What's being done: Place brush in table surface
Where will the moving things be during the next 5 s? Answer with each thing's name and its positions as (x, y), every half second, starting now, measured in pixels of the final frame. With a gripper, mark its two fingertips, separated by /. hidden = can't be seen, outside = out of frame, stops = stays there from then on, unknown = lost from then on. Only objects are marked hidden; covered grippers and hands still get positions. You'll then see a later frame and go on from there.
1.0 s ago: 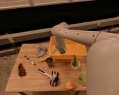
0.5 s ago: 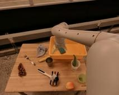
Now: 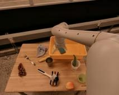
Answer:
robot's right gripper: (53, 53)/(65, 50) (53, 53)/(65, 50) (53, 53)/(65, 50) (53, 53)/(65, 50) (51, 58)/(62, 53) (44, 69)/(55, 60) (43, 75)/(53, 65) (40, 79)/(49, 69) (40, 79)/(49, 69) (41, 79)/(49, 70) (45, 77)/(48, 73)

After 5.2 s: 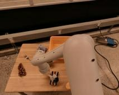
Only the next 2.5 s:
white dish brush with black bristles: (49, 75) (48, 72) (45, 68) (41, 67) (37, 65) (36, 63)
robot's right gripper: (46, 75)/(47, 74) (46, 72)/(47, 71) (44, 69)/(44, 69) (39, 69)/(40, 68) (35, 69)/(38, 65) (31, 71)/(37, 58)

